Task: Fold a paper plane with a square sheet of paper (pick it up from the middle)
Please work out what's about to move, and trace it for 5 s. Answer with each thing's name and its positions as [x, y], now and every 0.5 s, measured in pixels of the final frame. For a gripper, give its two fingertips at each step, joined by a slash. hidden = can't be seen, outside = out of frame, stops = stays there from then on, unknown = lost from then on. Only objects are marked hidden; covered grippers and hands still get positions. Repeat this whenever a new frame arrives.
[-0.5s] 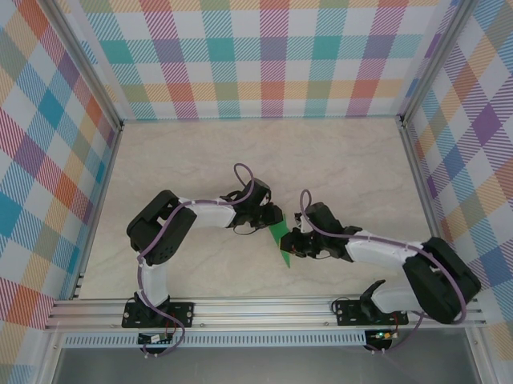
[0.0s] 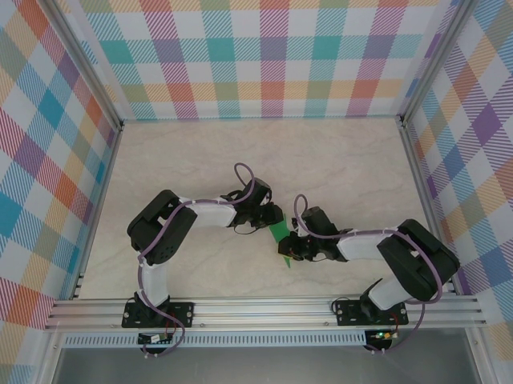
robot's left gripper: [276, 221]/[281, 219] [277, 221]/[282, 219] [267, 219]/[279, 216] [262, 221]/[284, 218] [265, 227]/[287, 225] [266, 229]/[286, 227] [266, 232]/[272, 232] [265, 234]/[267, 234] stops
robot's right gripper: [277, 253]/[279, 254] [288, 270]/[292, 272] [302, 253]/[313, 257] [310, 243]/[320, 250] [308, 244]/[319, 251] [306, 246]/[317, 253] [300, 241]/[310, 247] [288, 235]/[296, 240] [279, 236]/[287, 240] [278, 241]/[284, 243] [279, 245]/[284, 246]

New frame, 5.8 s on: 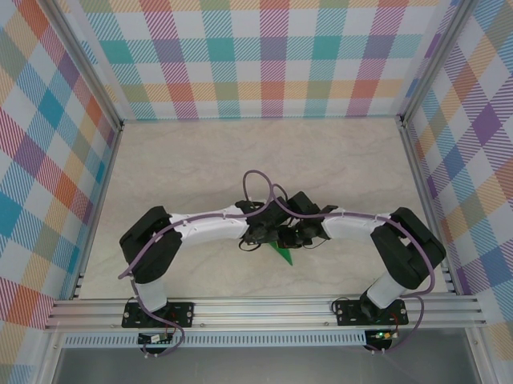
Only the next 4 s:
green folded paper plane: [277, 233] [279, 211] stops
robot's left gripper: [261, 235]/[266, 235] [239, 234]/[248, 232] [216, 239]/[226, 236] [216, 240]/[225, 236] [212, 238]/[222, 234] [185, 228]/[207, 222] [144, 210]/[171, 199] [157, 201]/[185, 197] [158, 196]/[185, 192]
robot's right gripper: [279, 245]/[280, 245] [283, 223]/[283, 222] [278, 222]/[282, 222] [277, 222]/[282, 222] [274, 218]/[285, 218] [318, 190]/[341, 193] [349, 198]/[375, 201] [339, 189]/[363, 189] [339, 187]/[365, 187]

